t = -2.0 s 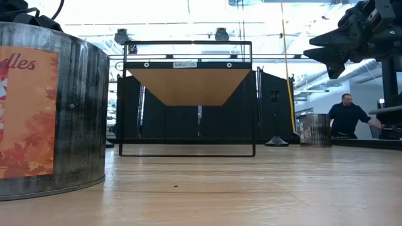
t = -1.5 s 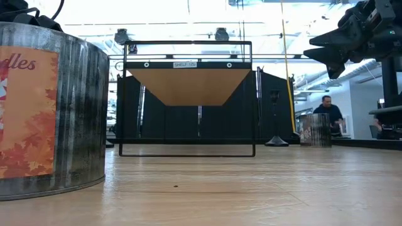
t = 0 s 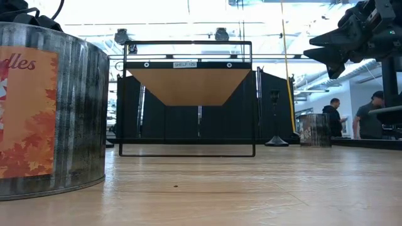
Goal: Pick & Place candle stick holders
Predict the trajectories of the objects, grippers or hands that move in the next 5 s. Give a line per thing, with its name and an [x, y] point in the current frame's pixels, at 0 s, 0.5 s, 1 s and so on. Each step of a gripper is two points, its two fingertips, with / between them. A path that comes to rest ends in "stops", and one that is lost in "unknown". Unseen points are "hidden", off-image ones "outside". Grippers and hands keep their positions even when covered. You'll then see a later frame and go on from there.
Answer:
robot's left gripper: [94, 71]/[93, 70] [96, 69]/[95, 68] [94, 17]/[93, 15] [99, 19]/[100, 17] [87, 37]/[89, 36] [74, 71]/[76, 71] [71, 87]/[73, 87] [77, 88]/[88, 88] [79, 98]/[99, 99] [79, 101]/[98, 103] [69, 110]/[90, 112]

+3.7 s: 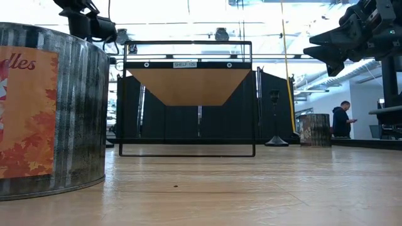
robot's left gripper: [78, 90]/[95, 89] [77, 100]/[96, 102] [79, 104]/[99, 105] [64, 112]/[85, 115] [64, 113]/[85, 116] [57, 112]/[79, 115] [60, 115]/[81, 119] [62, 119]/[79, 123] [68, 120]/[69, 120] [70, 119]/[70, 119] [71, 105]/[71, 105]

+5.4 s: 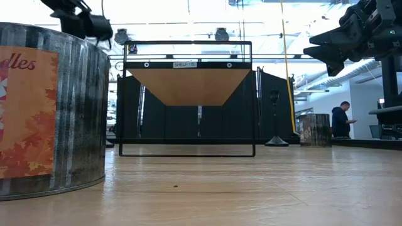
metal candle tin with orange label: hidden [121, 65] [151, 45] [162, 60] [171, 72] hidden hidden hidden hidden hidden hidden
robot's left gripper: [81, 89]/[81, 89] [107, 61]/[107, 61] [138, 44]/[138, 44] [160, 55]/[160, 55] [164, 73]/[164, 73] [167, 73]/[167, 73] [166, 73]/[166, 73] [165, 74]/[165, 74] [166, 74]/[166, 73] [166, 73]/[167, 73] [168, 72]/[171, 70]

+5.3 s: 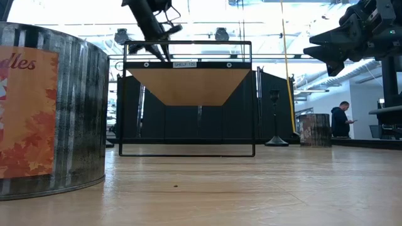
robot's left gripper: [166, 62]/[169, 61] [165, 46]/[167, 45] [162, 47]/[165, 46] [162, 41]/[164, 39] [145, 42]/[147, 39] [109, 32]/[110, 29] [90, 29]/[90, 26] stops
robot's right gripper: [310, 41]/[305, 51] [310, 41]/[305, 51] [310, 41]/[305, 51] [303, 40]/[301, 51] [305, 25]/[305, 36] [306, 21]/[306, 31] [293, 22]/[298, 29] [307, 57]/[317, 60] [317, 71]/[329, 73] [307, 67]/[318, 70] [307, 68]/[320, 72]

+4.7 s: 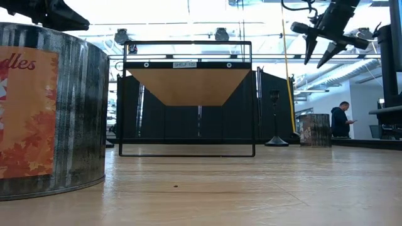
robot's right gripper: [305, 66]/[316, 69] [307, 77]/[324, 81] [309, 100]/[332, 104] [313, 106]/[336, 109] [312, 114]/[336, 119] [316, 120]/[335, 124] [317, 120]/[334, 123] [319, 120]/[334, 124] [319, 122]/[333, 125] [322, 126]/[328, 127] [324, 127]/[324, 127]

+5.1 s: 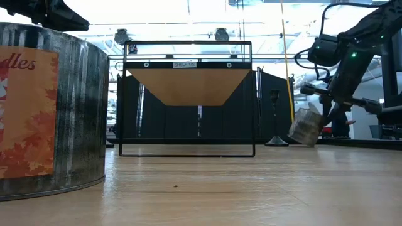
ribbed metal candle tin: [307, 127] [306, 119] [298, 85] [285, 55] [252, 48] [232, 54] [222, 61] [219, 65] [218, 69] stops
robot's right gripper: [323, 126]/[324, 126] [321, 116]/[321, 116] [316, 92]/[316, 92] [299, 54]/[299, 54] [263, 48]/[263, 48] [243, 57]/[244, 57] [231, 64]/[231, 64] [228, 69]/[228, 69] [225, 72]/[225, 72] stops

